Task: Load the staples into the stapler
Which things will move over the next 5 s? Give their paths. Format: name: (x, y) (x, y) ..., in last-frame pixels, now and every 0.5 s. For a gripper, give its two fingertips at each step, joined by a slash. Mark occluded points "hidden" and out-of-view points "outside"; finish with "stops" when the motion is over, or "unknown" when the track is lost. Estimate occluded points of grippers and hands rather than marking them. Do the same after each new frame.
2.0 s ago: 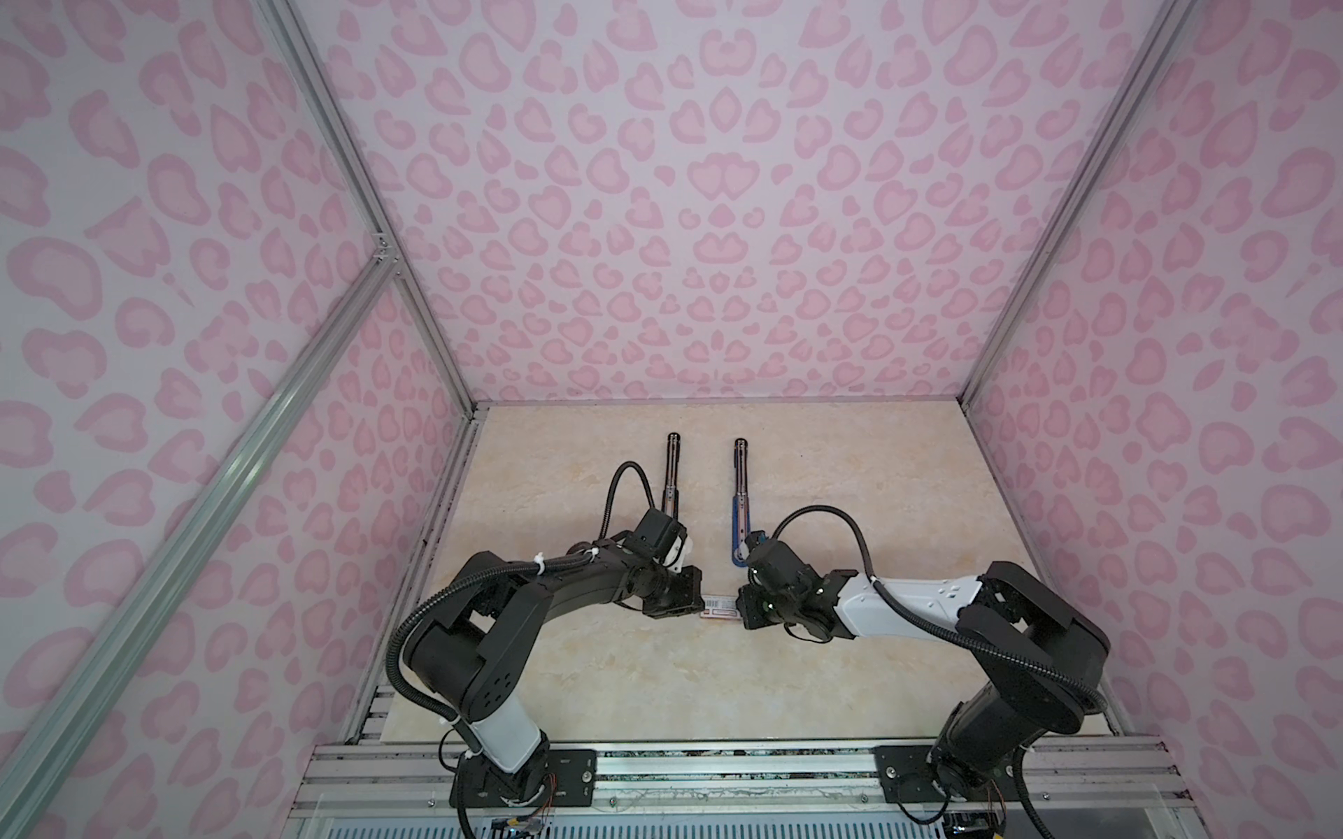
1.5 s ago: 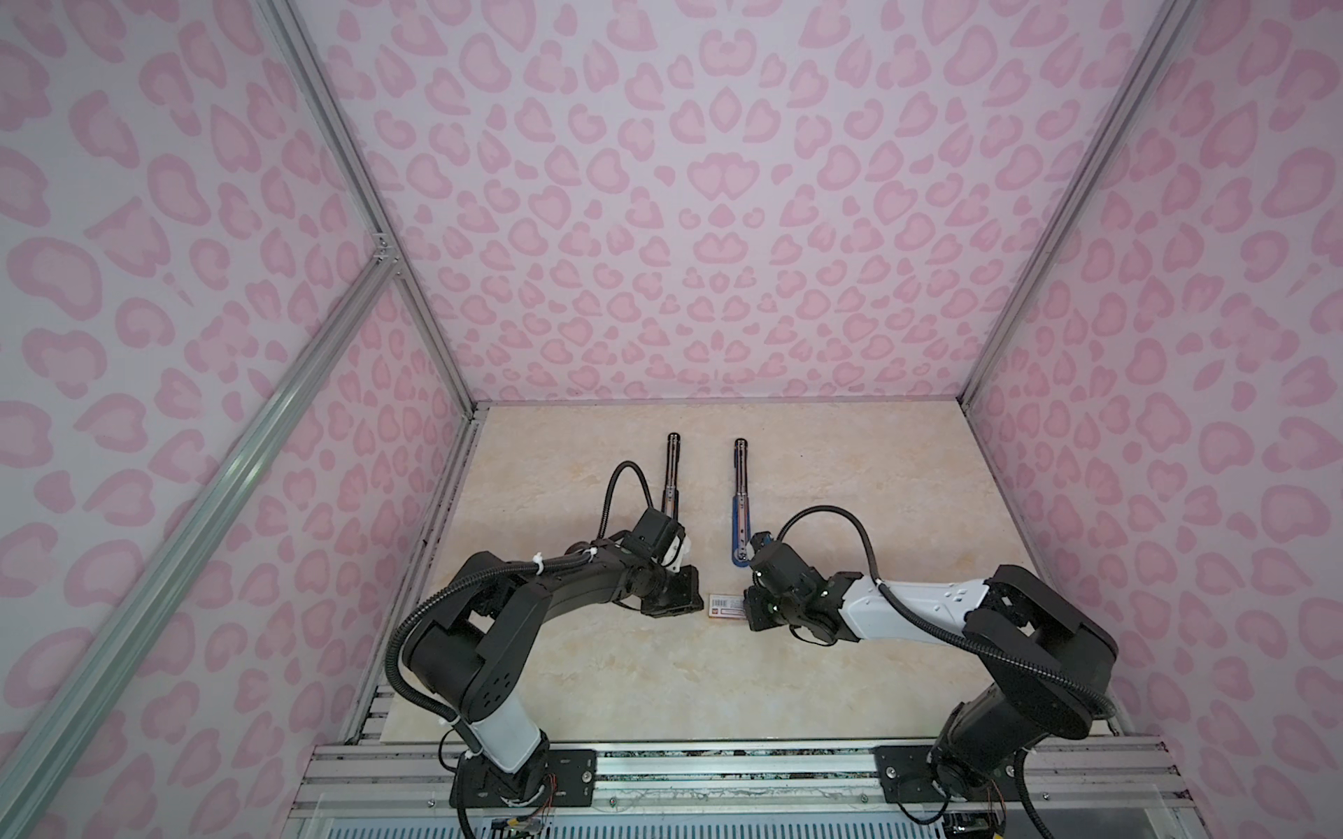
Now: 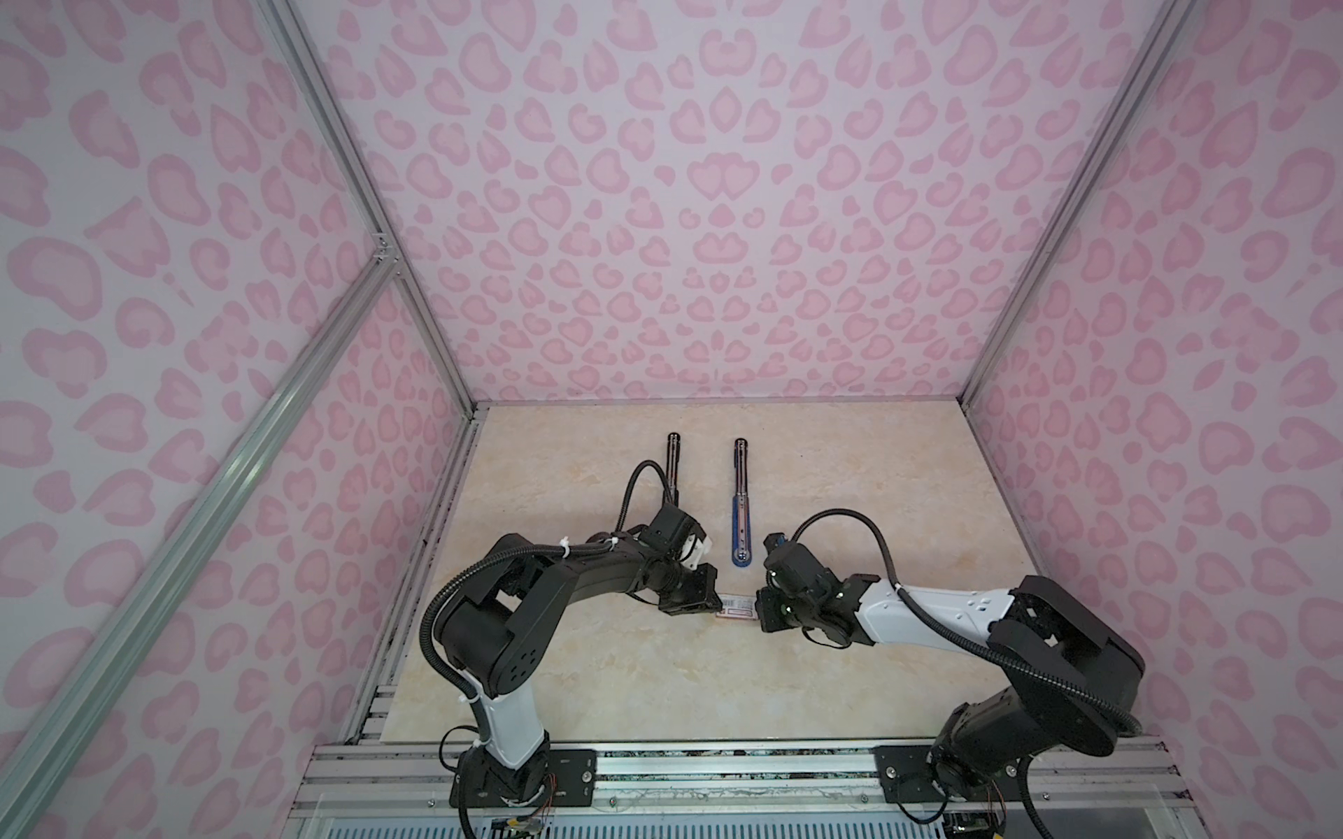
robot's left gripper: (718, 608)/(719, 607) (717, 606)/(717, 606) (716, 607)/(717, 607) (715, 607)/(716, 607) (715, 608)/(715, 608) (715, 608)/(715, 608) (708, 607)/(723, 605) (699, 550)/(736, 552) (710, 544)/(735, 584) (723, 576)/(733, 622) (720, 588)/(727, 626)

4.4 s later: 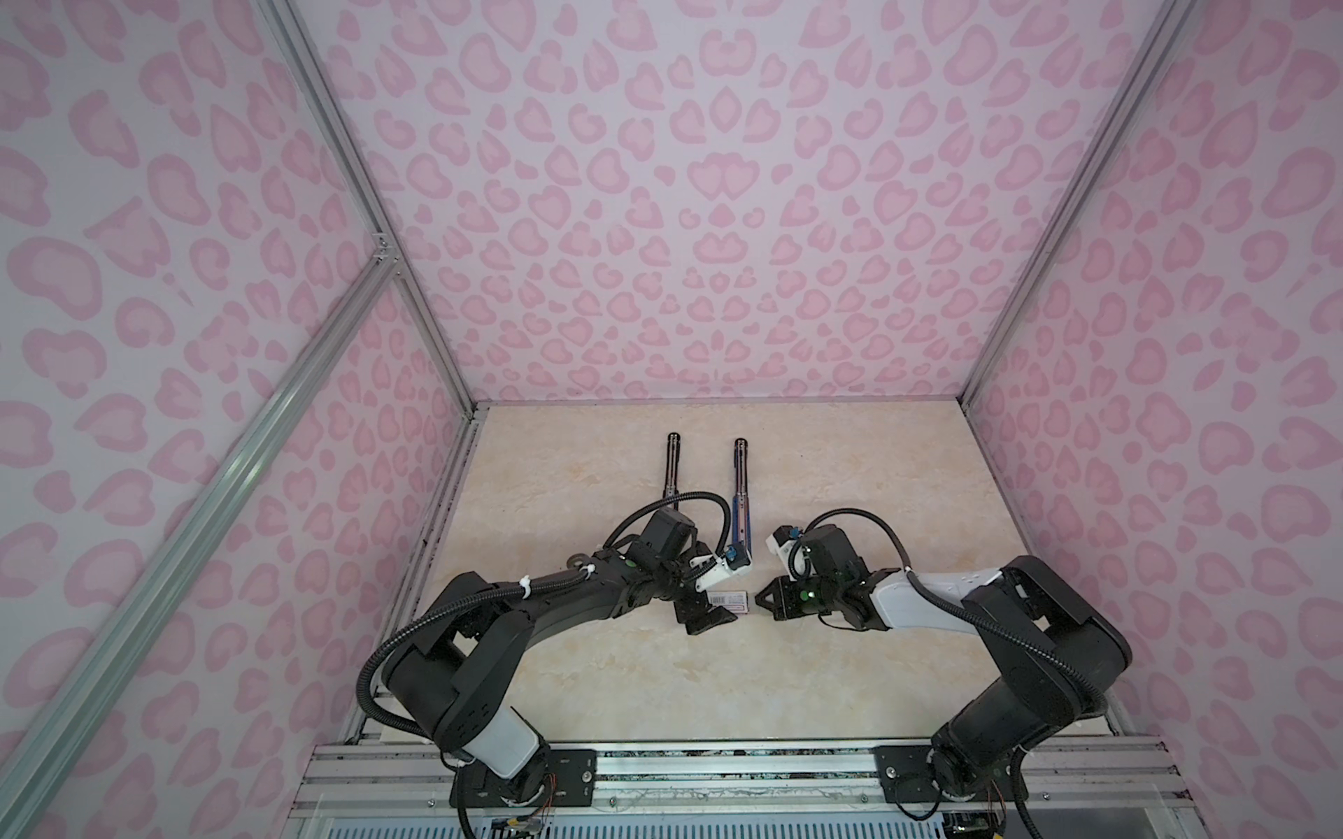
robot's left gripper: (722, 573)/(735, 619) (720, 585)/(729, 626) (722, 592)/(727, 619) (725, 595)/(730, 617) (726, 593)/(731, 614) (725, 593)/(730, 614) (727, 593)/(732, 614) (728, 595)/(733, 613) (726, 586)/(734, 617) (734, 595)/(738, 614) (735, 599)/(739, 618)
robot's right gripper: (758, 602)/(758, 602) (757, 602)/(758, 602) (757, 603)/(758, 603) (768, 605)/(768, 604) (778, 605)/(785, 605) (754, 598)/(763, 597) (770, 600)/(771, 600) (786, 602)/(786, 602) (775, 602)/(776, 602) (766, 599)/(766, 599) (787, 597)/(788, 597)

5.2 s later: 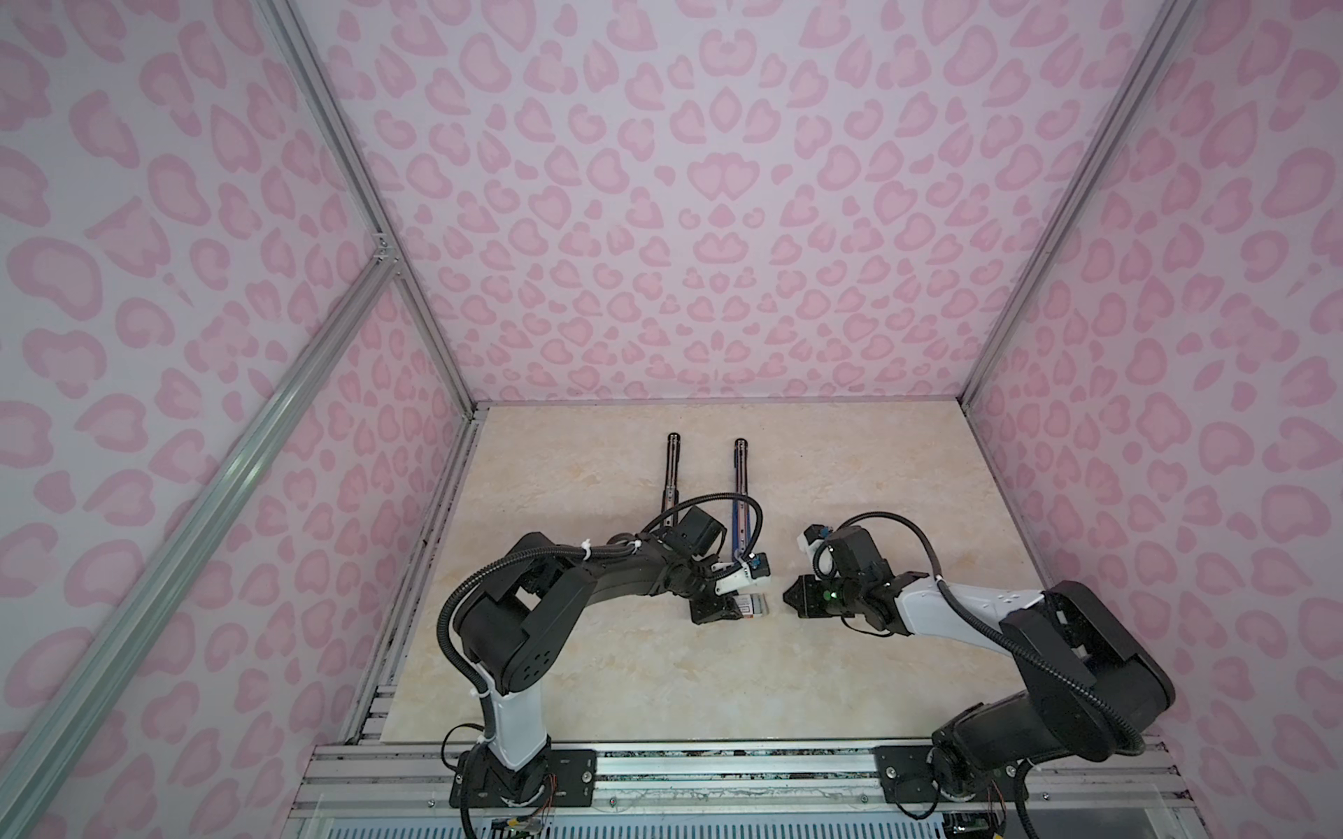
white and red staple box sleeve: (734, 604) (734, 606) (743, 606) (745, 606) (745, 604) (738, 606) (711, 610) (703, 608) (676, 612) stops
inner tray of staples: (749, 604) (747, 604) (755, 604) (766, 603) (780, 600) (786, 600) (779, 600) (747, 600) (724, 606) stops
robot's left gripper: (735, 599)/(739, 618) (733, 597)/(738, 623) (734, 600)/(738, 621) (738, 602)/(741, 621) (736, 601)/(740, 618) (728, 602)/(735, 617) (699, 605)/(712, 621) (660, 604)/(683, 614) (625, 594)/(656, 599) (639, 581)/(670, 582) (657, 582)/(683, 583)
robot's right gripper: (783, 598)/(788, 598) (759, 603)/(771, 602) (776, 600)/(776, 600) (789, 600)/(789, 600) (800, 597)/(800, 597) (812, 596)/(812, 596) (803, 597)/(803, 597) (770, 597)/(770, 597) (747, 601)/(748, 601) stops

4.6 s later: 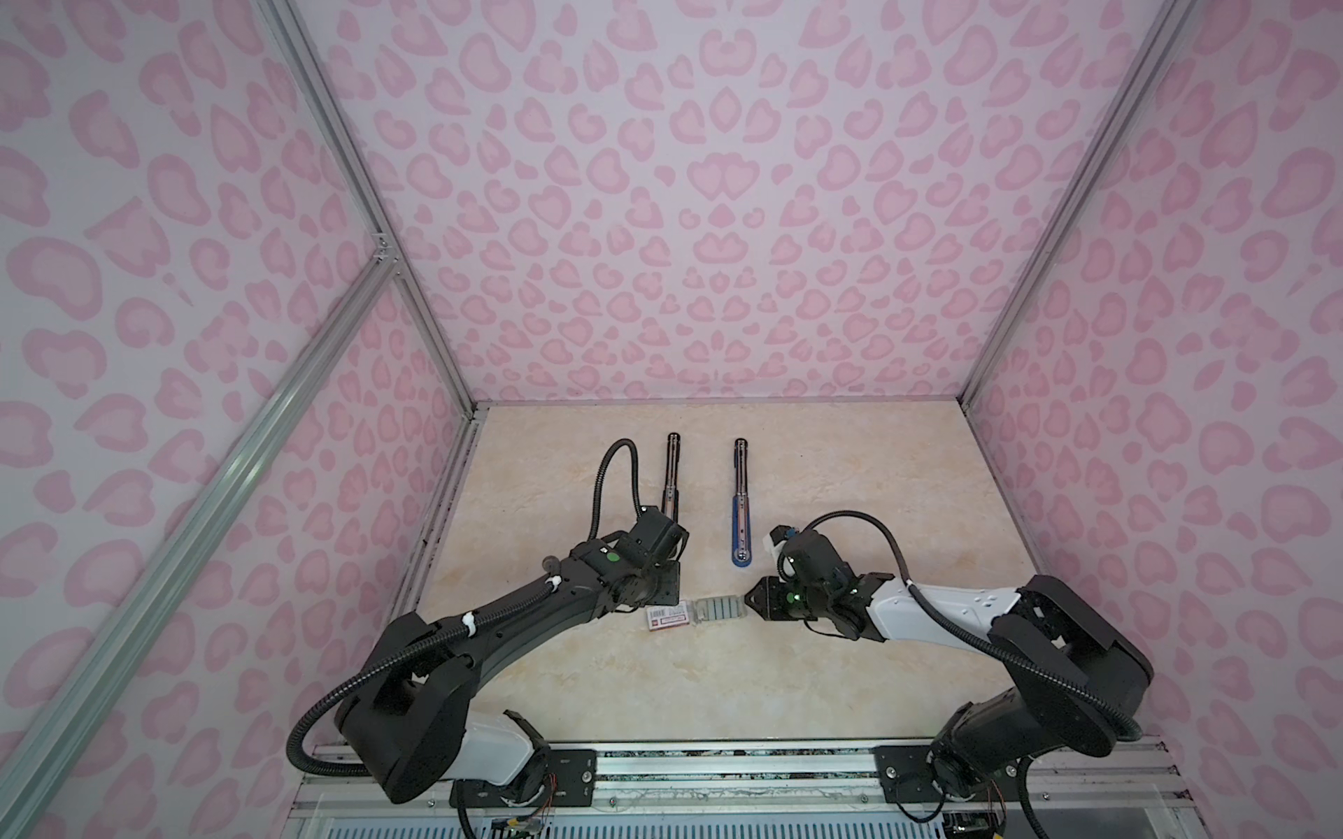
robot's left gripper: (643, 583)/(673, 584) (660, 582)/(685, 583) (706, 595)/(717, 596) (724, 611)/(734, 613) stops
robot's right gripper: (745, 600)/(754, 600) (742, 611)/(748, 610) (755, 611)/(760, 611) (791, 604)/(797, 604) stops

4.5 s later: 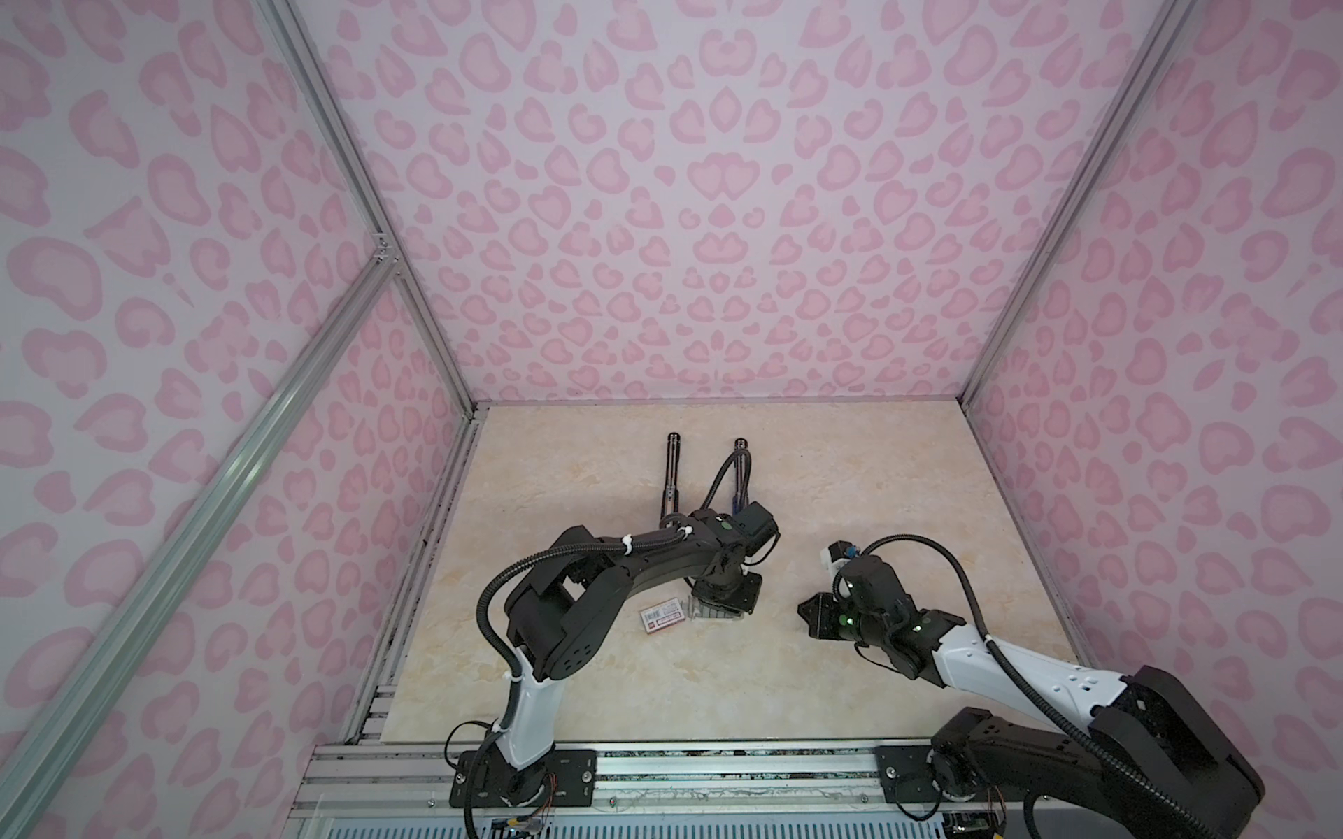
robot's left gripper: (730, 609)/(739, 611) (730, 607)/(738, 609) (730, 605)/(737, 607) (734, 608)/(735, 608) (729, 588)/(730, 588) (726, 594)/(727, 594) (726, 547)/(727, 547) (740, 528)/(740, 528) (749, 541)/(750, 542) stops
robot's right gripper: (799, 609)/(802, 610) (799, 610)/(802, 611) (799, 612)/(802, 612) (800, 613)/(803, 614) (795, 601)/(798, 601) (795, 600)/(798, 600) (787, 546)/(797, 546) (787, 506)/(798, 501) (767, 515)/(769, 506) (760, 525)/(761, 515) (756, 529)/(756, 521)

